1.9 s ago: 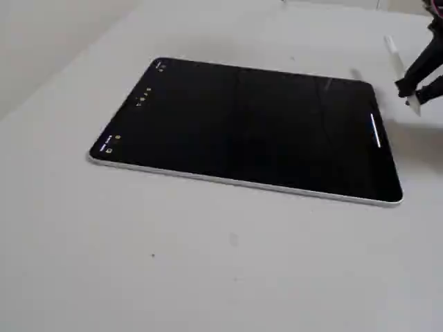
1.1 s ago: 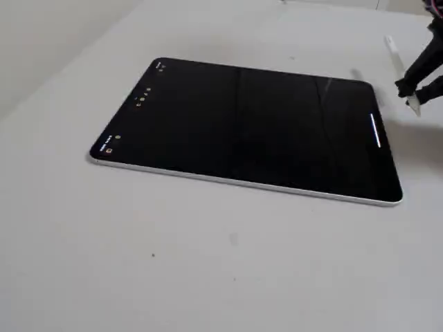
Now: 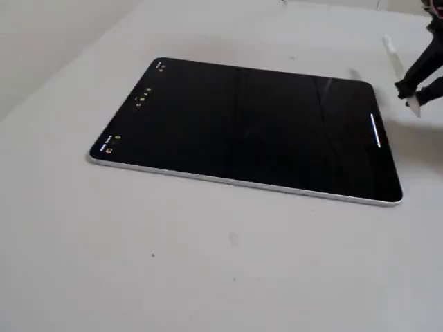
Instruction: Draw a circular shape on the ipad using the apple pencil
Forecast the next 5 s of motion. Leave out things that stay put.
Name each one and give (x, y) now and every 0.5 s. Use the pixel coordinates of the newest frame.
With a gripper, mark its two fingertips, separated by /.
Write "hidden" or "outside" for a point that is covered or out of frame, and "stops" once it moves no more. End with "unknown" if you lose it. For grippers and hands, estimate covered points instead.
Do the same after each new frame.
white Apple Pencil: (402, 76) (352, 28) (269, 11) (225, 41) (224, 44) (227, 50) (237, 54) (243, 52) (231, 45) (231, 36) (240, 24)
black robot gripper: (401, 92)/(411, 102) (347, 41)/(352, 33) (263, 24)/(264, 19) (223, 65)/(224, 59) (221, 71)/(224, 66) (224, 81)/(224, 74) (235, 86)/(236, 77) (243, 84)/(243, 75) (228, 77)/(229, 69) (227, 63)/(228, 56) (235, 44)/(236, 38)

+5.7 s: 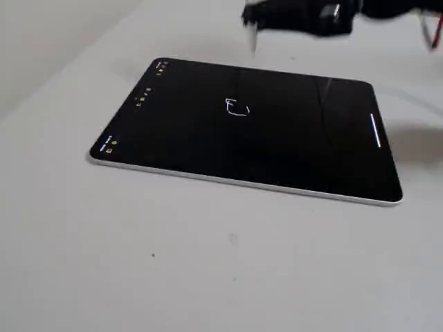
white Apple Pencil: (251, 7) (318, 15) (385, 23) (407, 64) (406, 72) stops
black robot gripper: (246, 17)/(248, 13) (313, 20)/(316, 23) (380, 22)/(385, 33) (403, 76)/(411, 89) (402, 86)/(411, 96) stops

